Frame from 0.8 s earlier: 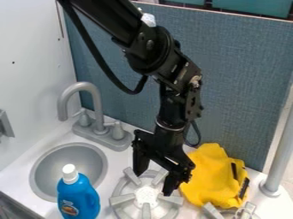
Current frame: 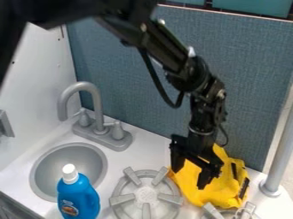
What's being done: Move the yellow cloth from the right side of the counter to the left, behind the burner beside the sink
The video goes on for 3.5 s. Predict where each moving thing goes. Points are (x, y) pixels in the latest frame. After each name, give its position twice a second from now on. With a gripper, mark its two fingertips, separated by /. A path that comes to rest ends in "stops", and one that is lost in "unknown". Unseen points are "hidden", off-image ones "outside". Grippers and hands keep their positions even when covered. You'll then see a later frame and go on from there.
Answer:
yellow cloth: (212, 176) (212, 177) (212, 176) (207, 176) (173, 164) (143, 156) (142, 159) (142, 159)
black robot gripper: (175, 172)/(201, 188) (184, 174)/(207, 187) (188, 170)/(209, 183) (183, 168)/(203, 181) (147, 156)/(168, 168) (118, 156)/(143, 162) (119, 156)/(144, 159) (108, 156)/(137, 164)

